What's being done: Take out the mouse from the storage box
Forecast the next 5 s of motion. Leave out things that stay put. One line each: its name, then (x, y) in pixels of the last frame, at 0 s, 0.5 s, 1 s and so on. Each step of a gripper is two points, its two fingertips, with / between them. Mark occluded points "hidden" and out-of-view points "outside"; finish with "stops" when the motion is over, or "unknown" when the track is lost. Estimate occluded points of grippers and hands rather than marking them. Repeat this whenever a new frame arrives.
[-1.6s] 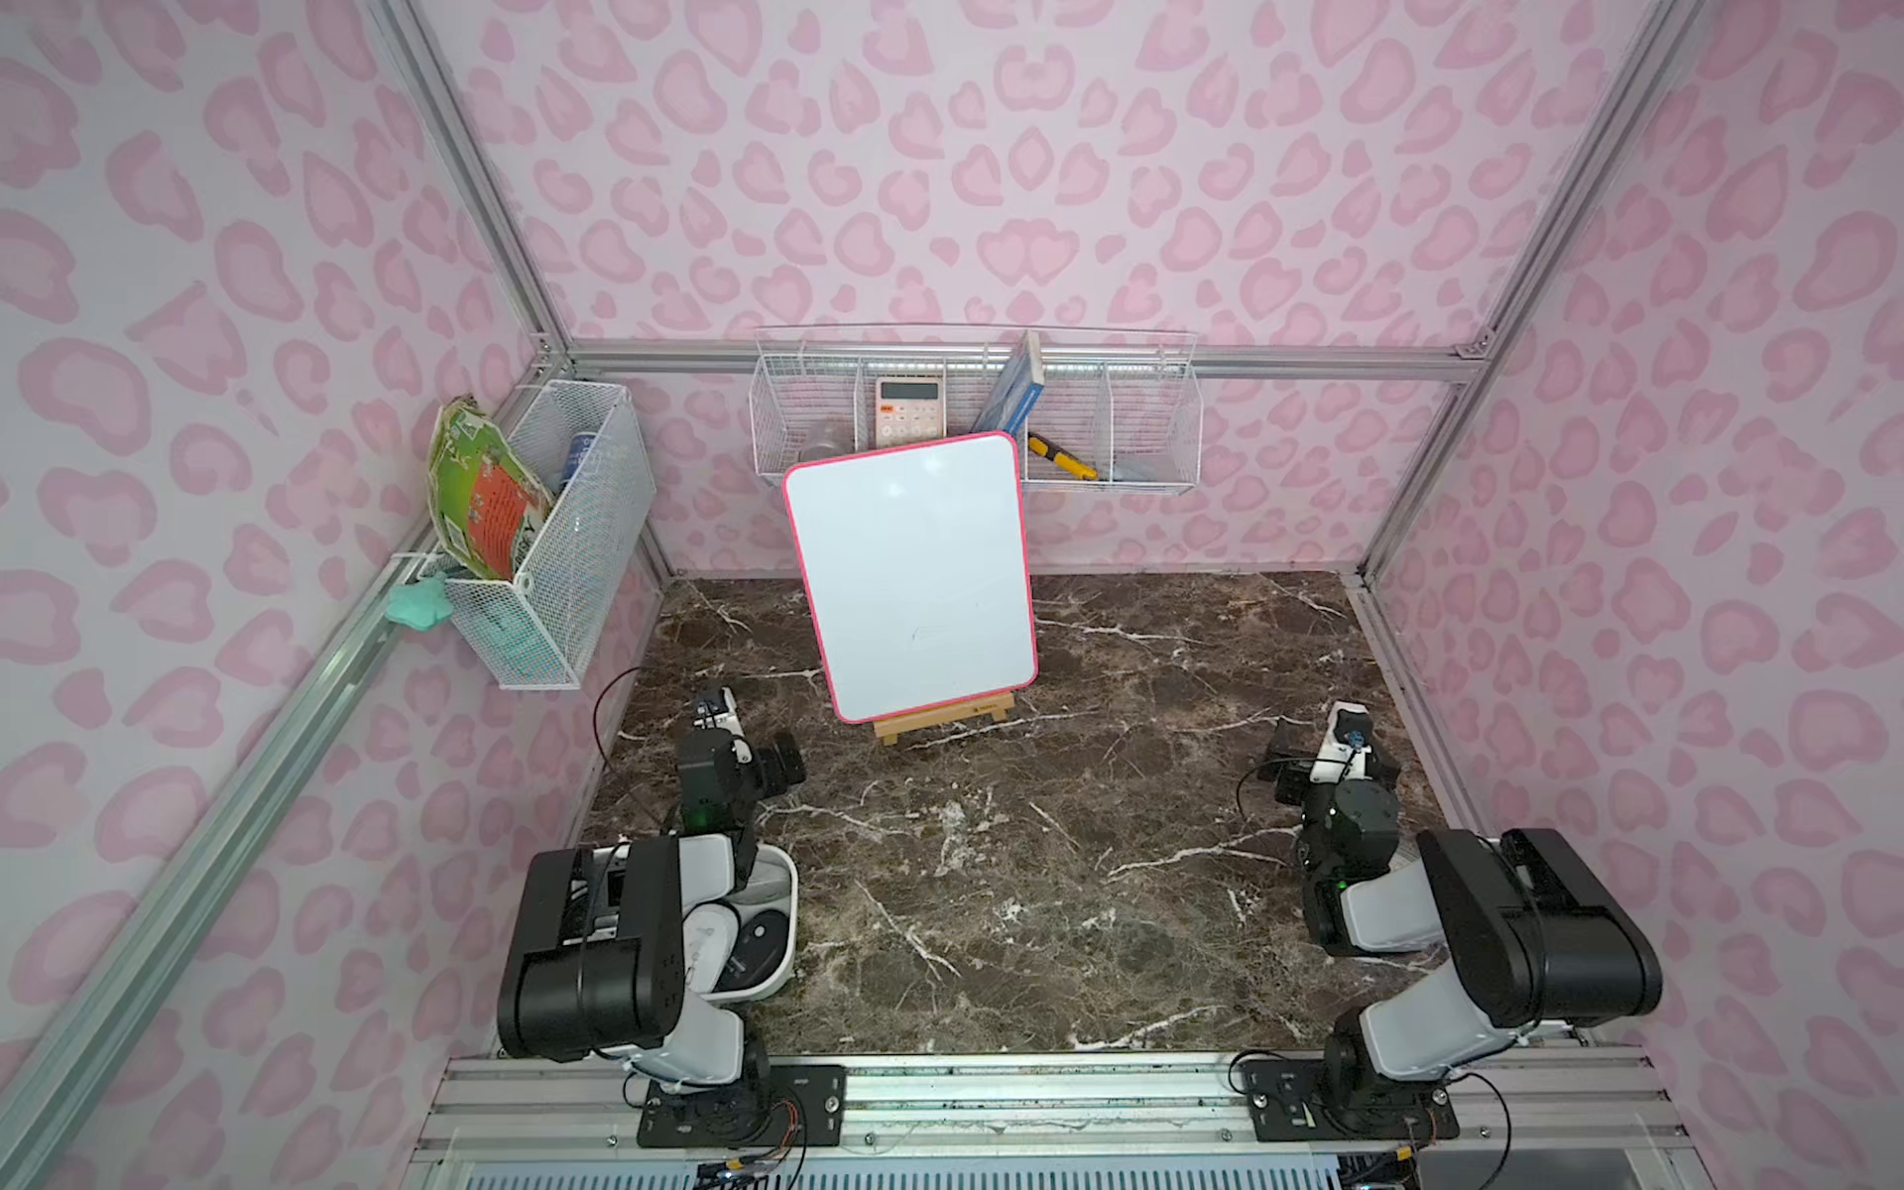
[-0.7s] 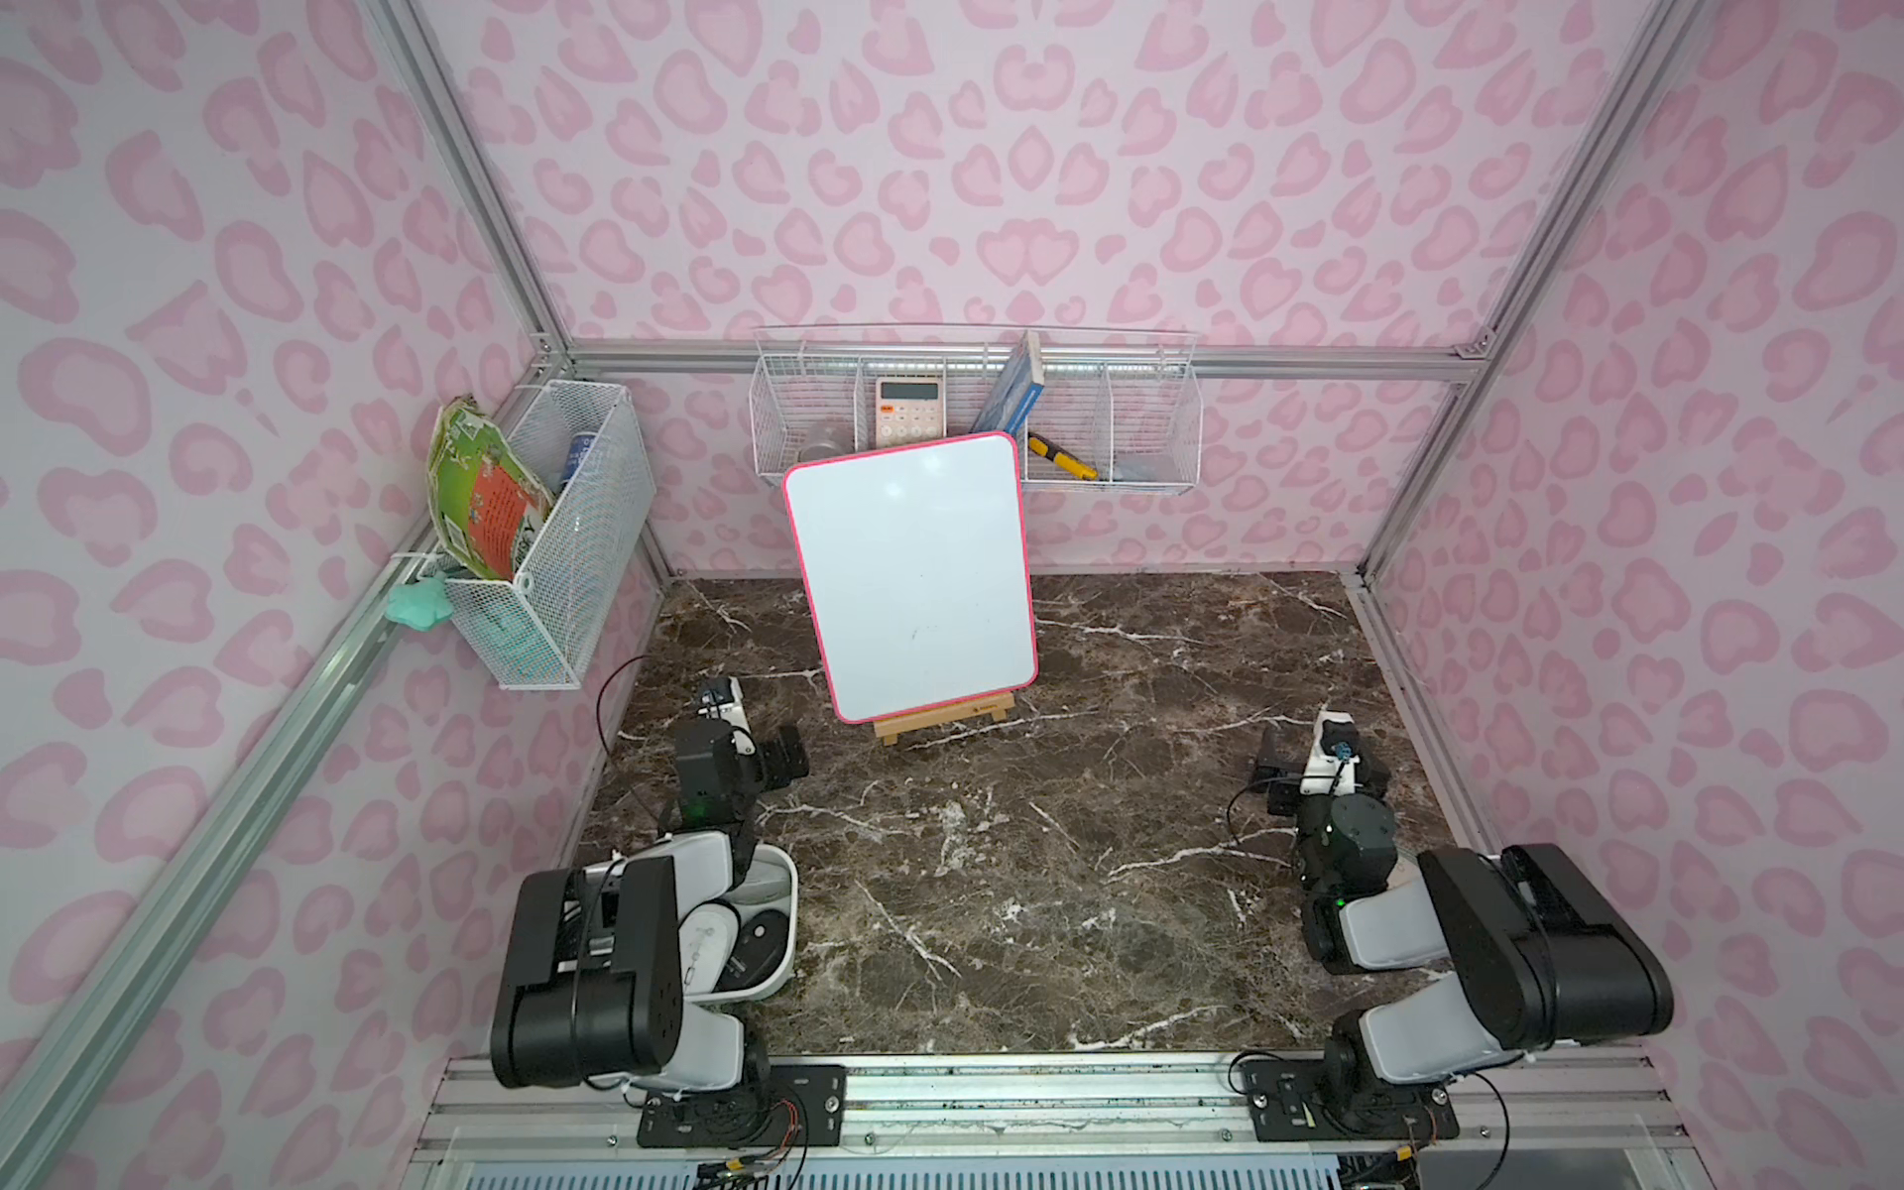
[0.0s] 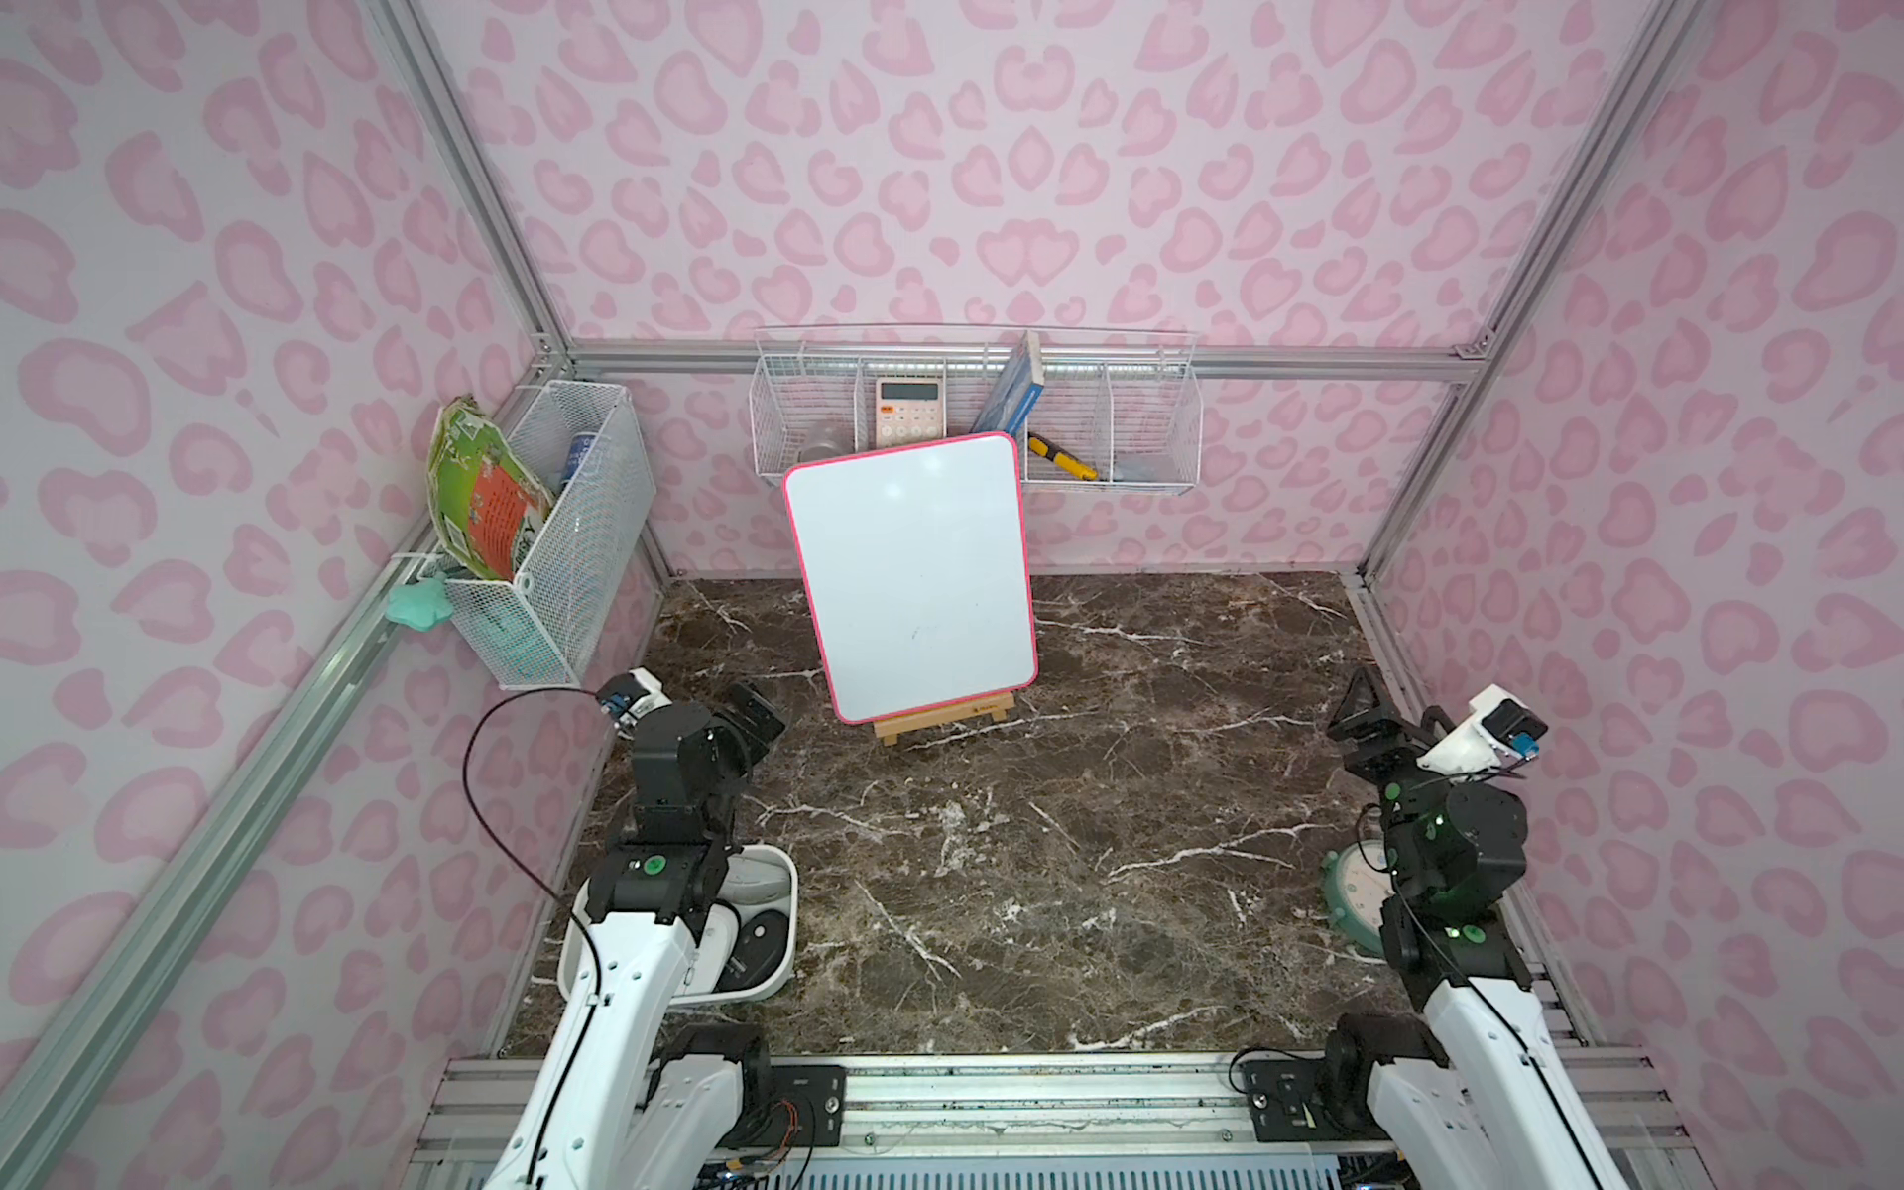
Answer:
white storage box: (678, 925) (678, 925) (678, 925) (722, 927) (778, 923) (844, 894) (910, 866) (936, 853) (962, 841) (995, 828) (1032, 815)
slim white mouse: (708, 946) (708, 946) (708, 946) (745, 937) (796, 924) (864, 901) (931, 878) (955, 866) (978, 855) (1010, 845) (1047, 834)
grey mouse: (753, 881) hidden hidden hidden hidden hidden (946, 815) (971, 805) (996, 795) (1029, 786) (1067, 777)
white mouse with labelled underside: hidden hidden hidden hidden hidden hidden (878, 851) (901, 840) (925, 829) (955, 814) (989, 798)
black mouse: hidden hidden hidden hidden (778, 929) (846, 905) (913, 881) (938, 869) (963, 858) (996, 846) (1035, 832)
black mouse: (756, 949) (756, 949) (756, 949) (796, 934) (849, 915) (914, 893) (979, 872) (1001, 862) (1023, 852) (1055, 843) (1092, 834)
black mouse: hidden hidden hidden hidden (722, 959) (789, 933) (857, 907) (880, 894) (904, 880) (937, 865) (975, 848)
left gripper: (726, 696)/(750, 687) (766, 781)/(797, 766) (807, 867)/(844, 844) (848, 870)/(898, 848) (876, 858)/(936, 837) (855, 863)/(902, 841) (833, 869)/(869, 845) (857, 858)/(897, 835) (880, 846)/(926, 825) (915, 833)/(958, 814) (956, 818)/(992, 802)
right gripper: (1333, 717)/(1363, 675) (1258, 737)/(1276, 696) (1184, 758)/(1189, 716) (1175, 760)/(1177, 717) (1174, 761)/(1173, 716) (1141, 775)/(1136, 729) (1107, 788)/(1098, 741) (1071, 806)/(1061, 761) (1035, 823)/(1023, 780) (1062, 819)/(1054, 778) (1132, 801)/(1130, 760)

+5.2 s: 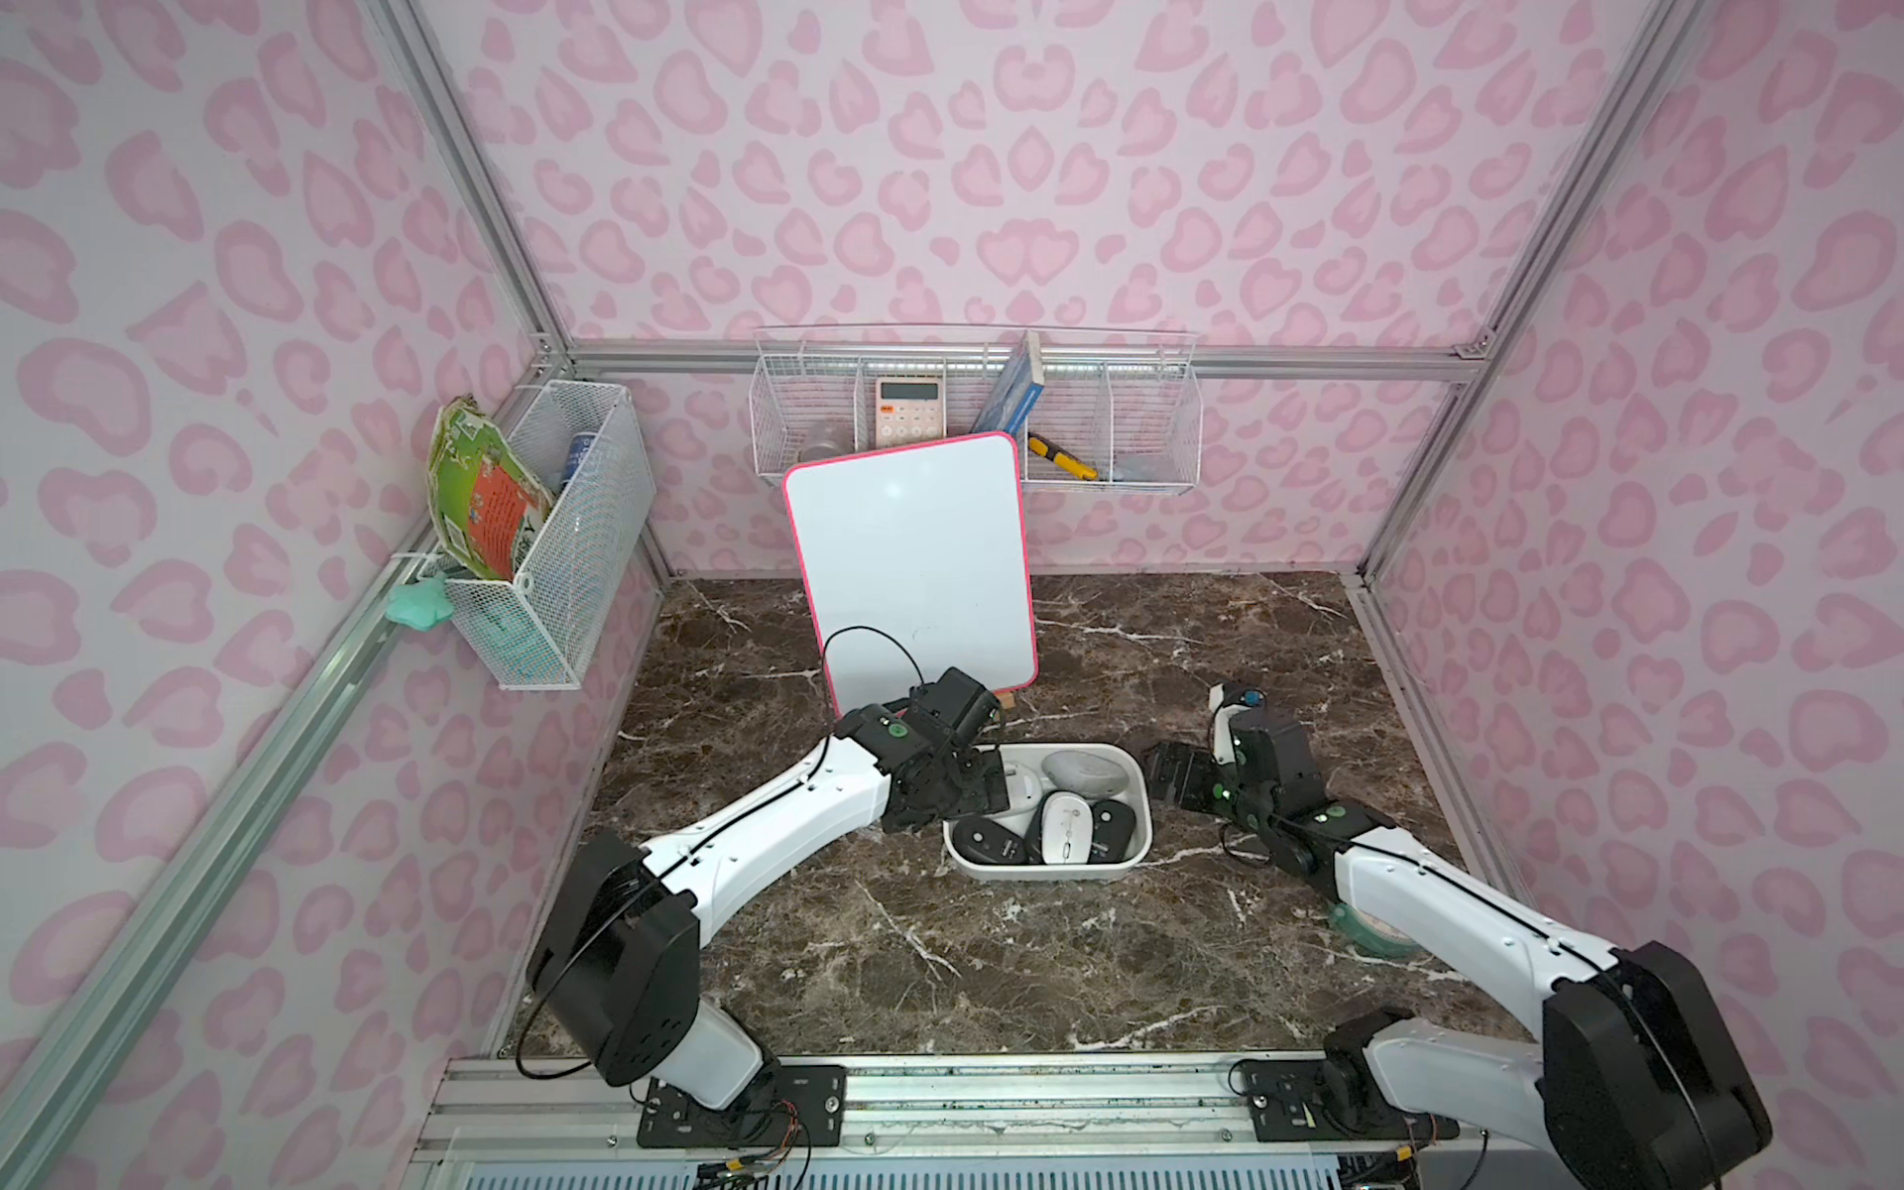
slim white mouse: (1062, 830) (1062, 830) (1062, 830) (1061, 831) (1055, 831) (1027, 822) (973, 829) (918, 836) (875, 842) stops
left gripper: (973, 812)/(1006, 797) (1050, 836)/(1092, 833) (1046, 834)/(1101, 842) (1042, 831)/(1102, 846) (1035, 825)/(1088, 840) (1008, 818)/(1060, 830) (948, 829)/(1004, 829) (887, 841)/(949, 828) (833, 851)/(906, 827) (837, 853)/(891, 832) (835, 842)/(875, 823)
right gripper: (1160, 794)/(1160, 753) (1190, 800)/(1190, 759) (1199, 808)/(1199, 764) (1204, 814)/(1204, 770) (1201, 818)/(1201, 773) (1192, 818)/(1191, 774) (1159, 818)/(1152, 776) (1125, 818)/(1114, 778) (1096, 815)/(1081, 776) (1085, 803)/(1068, 764) (1075, 804)/(1055, 766)

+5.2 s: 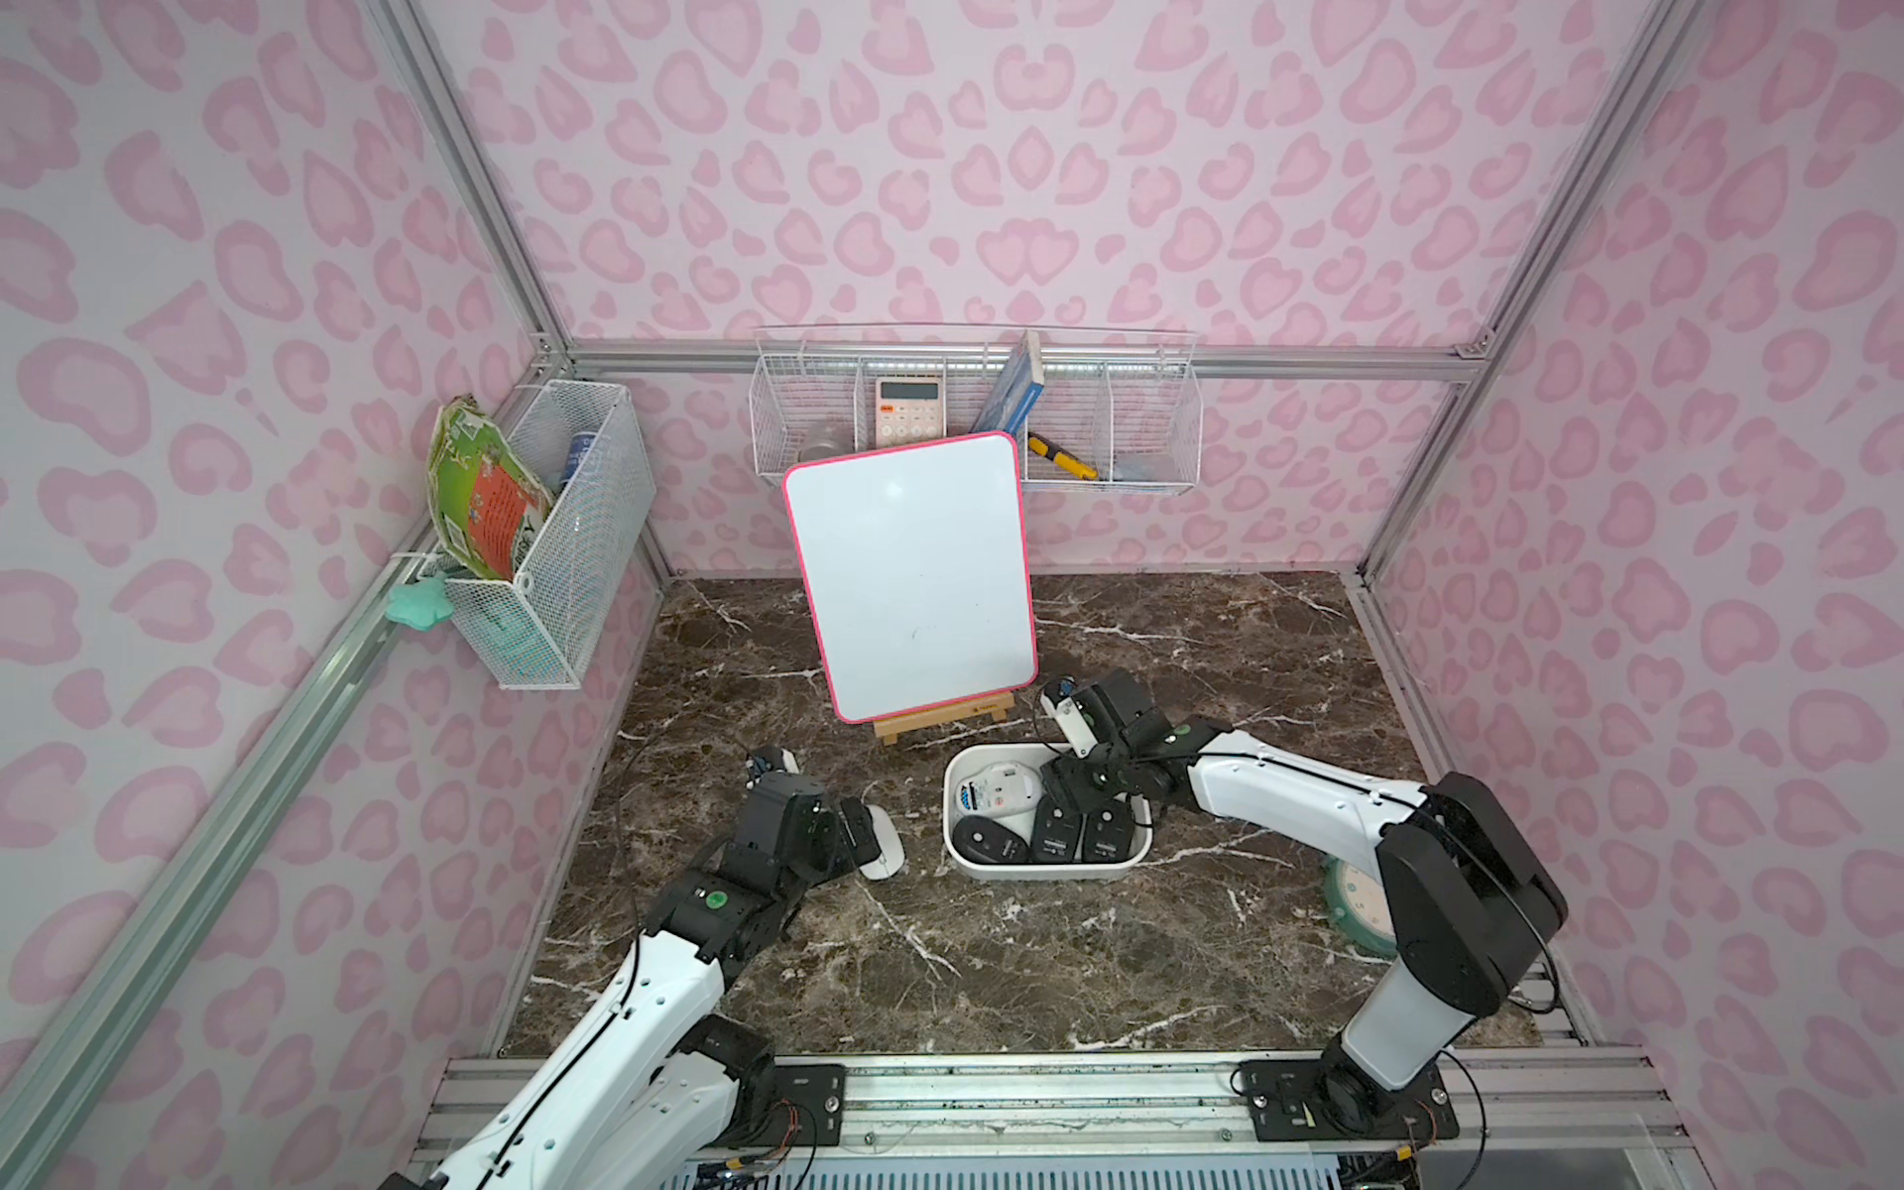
grey mouse: (1080, 776) (1080, 776) hidden hidden hidden hidden hidden hidden hidden (1119, 730) (1152, 752)
right gripper: (1071, 806)/(1050, 768) (1071, 806)/(1050, 768) (1068, 809)/(1044, 773) (1071, 815)/(1047, 782) (1070, 816)/(1046, 781) (1063, 818)/(1040, 787) (1058, 816)/(1031, 788) (1060, 813)/(1033, 785) (1084, 794)/(1058, 763) (1128, 773)/(1105, 737) (1160, 787)/(1140, 749)

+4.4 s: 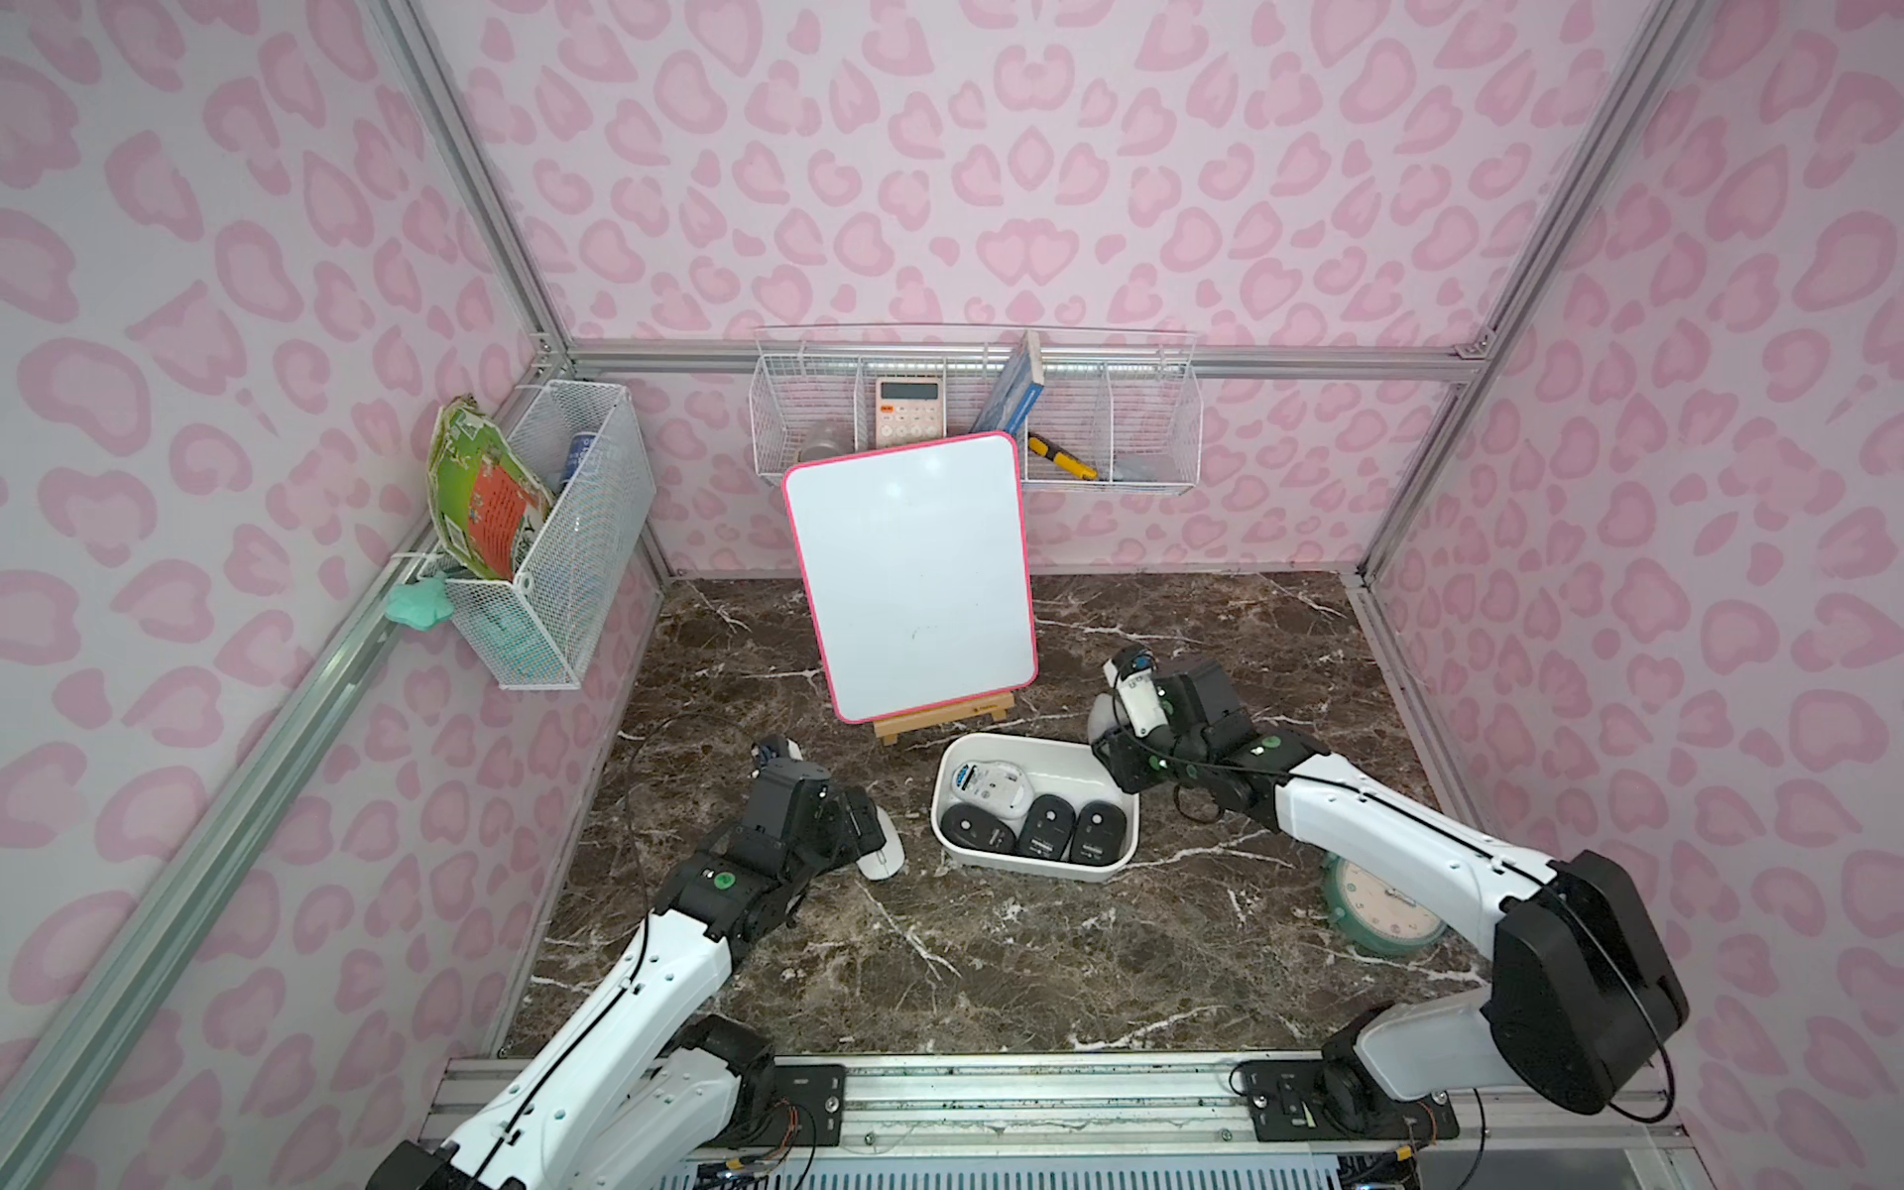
grey mouse: (1113, 726) (1146, 748) (1179, 769) (1201, 784) (1207, 787) (1213, 791) (1214, 791) hidden hidden hidden hidden
left gripper: (836, 824)/(872, 806) (843, 825)/(881, 807) (850, 826)/(890, 809) (866, 826)/(906, 808) (895, 824)/(934, 806) (925, 822)/(961, 804) (876, 831)/(914, 813) (841, 828)/(878, 808) stops
right gripper: (1122, 771)/(1098, 735) (1154, 784)/(1133, 746) (1186, 798)/(1169, 758) (1200, 805)/(1186, 763) (1187, 801)/(1176, 760) (1175, 798)/(1165, 756) (1075, 814)/(1056, 777) (1022, 813)/(998, 778) stops

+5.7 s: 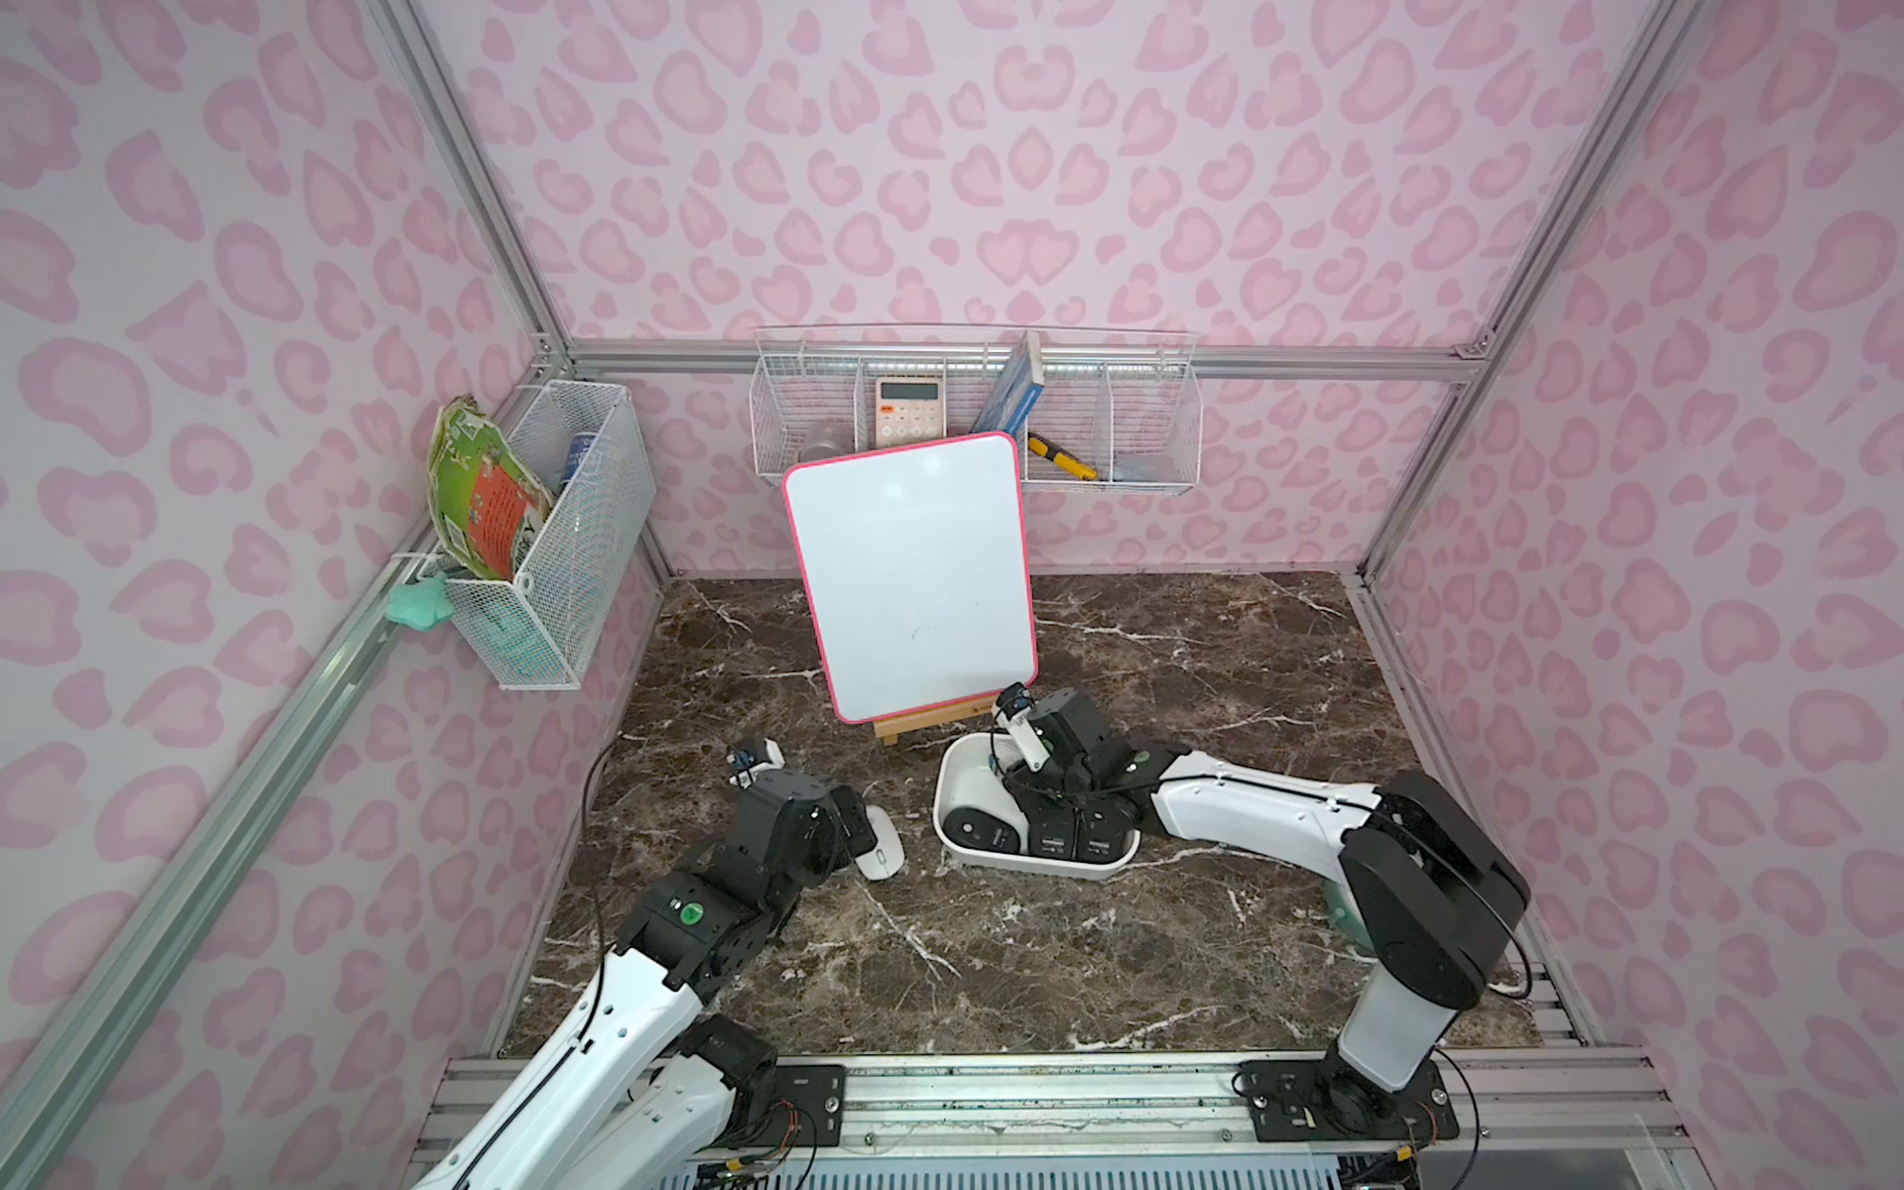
white mouse with labelled underside: (1014, 771) hidden hidden hidden hidden hidden hidden hidden (910, 934) stops
left gripper: (824, 812)/(860, 794) (762, 806)/(791, 791) (732, 818)/(762, 803) (727, 818)/(757, 803) (727, 818)/(756, 803) (728, 818)/(757, 803) (729, 818)/(759, 803) (836, 811)/(868, 801) (942, 805)/(978, 798) (1001, 810)/(1039, 806) (1012, 827)/(1063, 821)
right gripper: (1026, 800)/(1003, 773) (1003, 872)/(979, 839) (952, 946)/(928, 913) (916, 958)/(908, 912) (904, 962)/(909, 905) (903, 969)/(917, 900) (901, 976)/(925, 895) (1015, 904)/(1023, 839) (1129, 832)/(1120, 782) (1176, 819)/(1165, 771) (1178, 821)/(1164, 771)

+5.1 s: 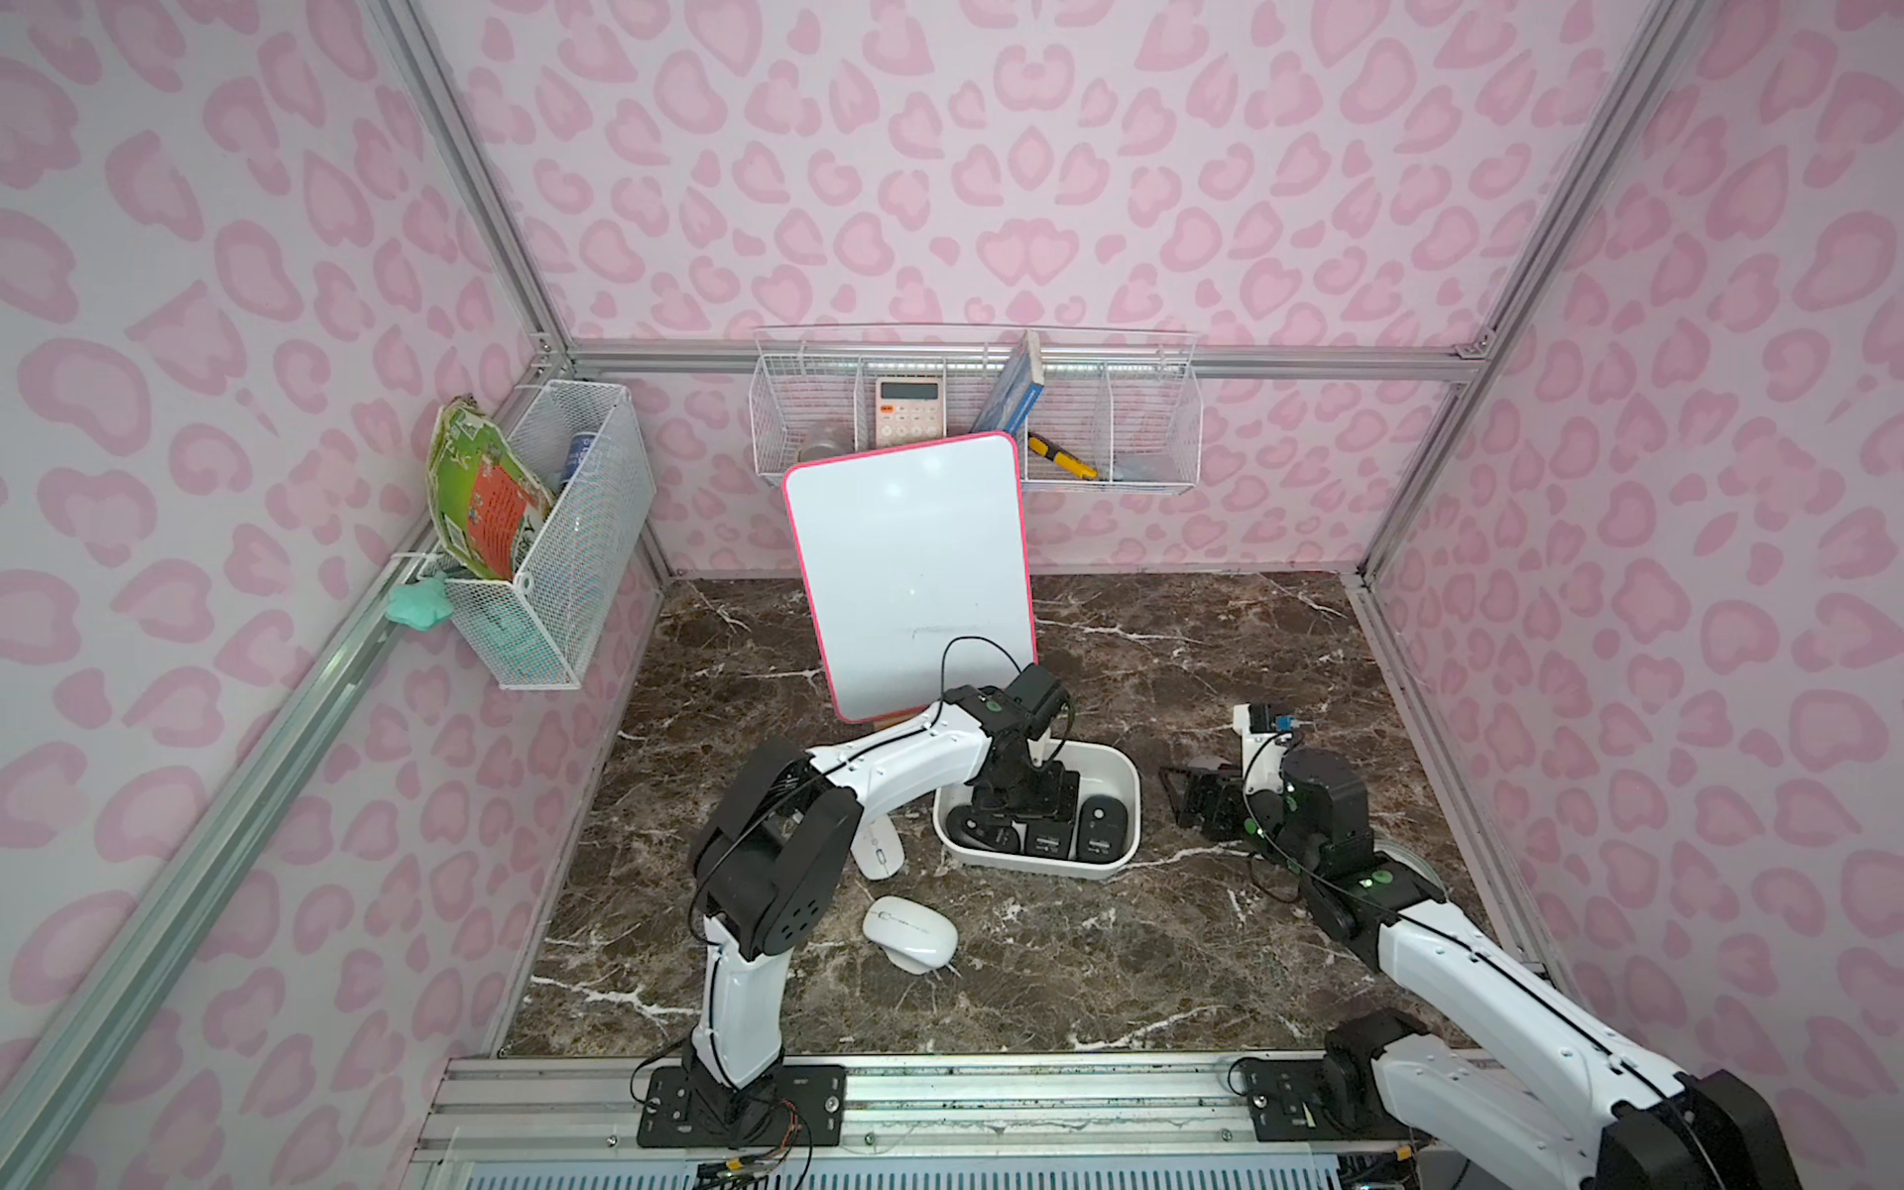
black mouse: (1047, 827) (1051, 827) (1054, 826) (1047, 820) (1038, 824) (1024, 878) (1029, 907) (1029, 931) stops
left gripper: (1014, 830)/(1068, 824) (1023, 824)/(1070, 818) (1033, 819)/(1068, 813) (1032, 820)/(1065, 814) (1023, 823)/(1056, 820) (1009, 874)/(1042, 881) (1010, 903)/(1048, 916) (1006, 924)/(1052, 945) (983, 917)/(1035, 930) (952, 903)/(994, 888) (893, 887)/(925, 872)
right gripper: (1178, 821)/(1163, 771) (1178, 821)/(1160, 771) (1178, 820)/(1161, 769) (1179, 815)/(1164, 764) (1182, 809)/(1167, 756) (1187, 809)/(1170, 755) (1187, 807)/(1171, 754) (1184, 805)/(1171, 752) (1144, 814)/(1133, 764) (1078, 843)/(1064, 793) (1059, 848)/(1050, 797)

